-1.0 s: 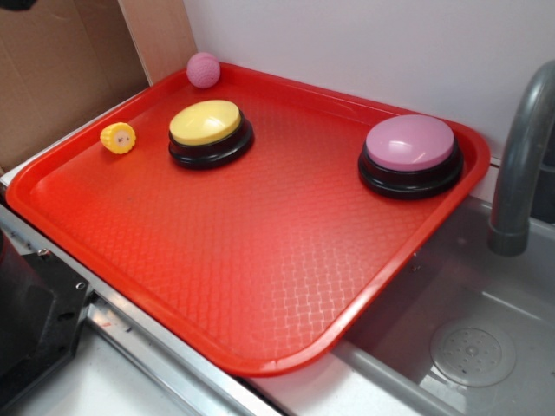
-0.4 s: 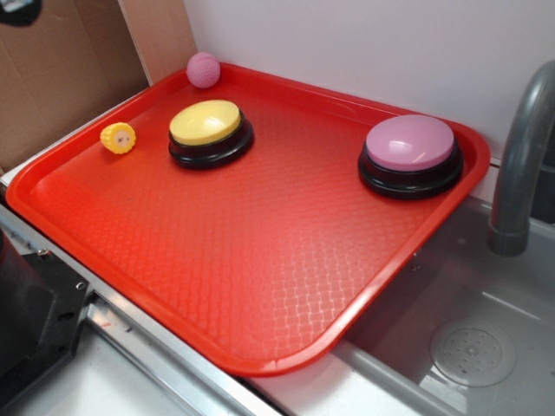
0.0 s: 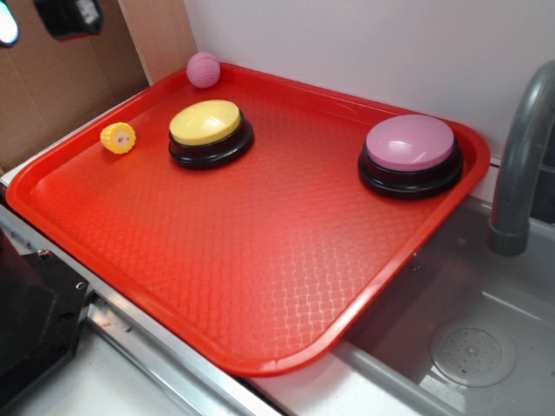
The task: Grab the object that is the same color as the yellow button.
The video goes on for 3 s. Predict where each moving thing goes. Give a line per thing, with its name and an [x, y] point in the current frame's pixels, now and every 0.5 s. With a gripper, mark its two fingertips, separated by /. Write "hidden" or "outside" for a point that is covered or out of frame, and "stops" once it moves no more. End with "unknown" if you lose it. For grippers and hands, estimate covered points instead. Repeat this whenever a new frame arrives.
yellow toy corn: [118, 138] [118, 138] [118, 138] [111, 141] [113, 142] [107, 134] [98, 103]
robot's right gripper: [19, 53]/[87, 43] [49, 88]/[114, 66] [67, 131]/[119, 102] [90, 159]/[136, 131] [100, 165]/[144, 137] [94, 157]/[140, 131] [91, 105]/[147, 87]

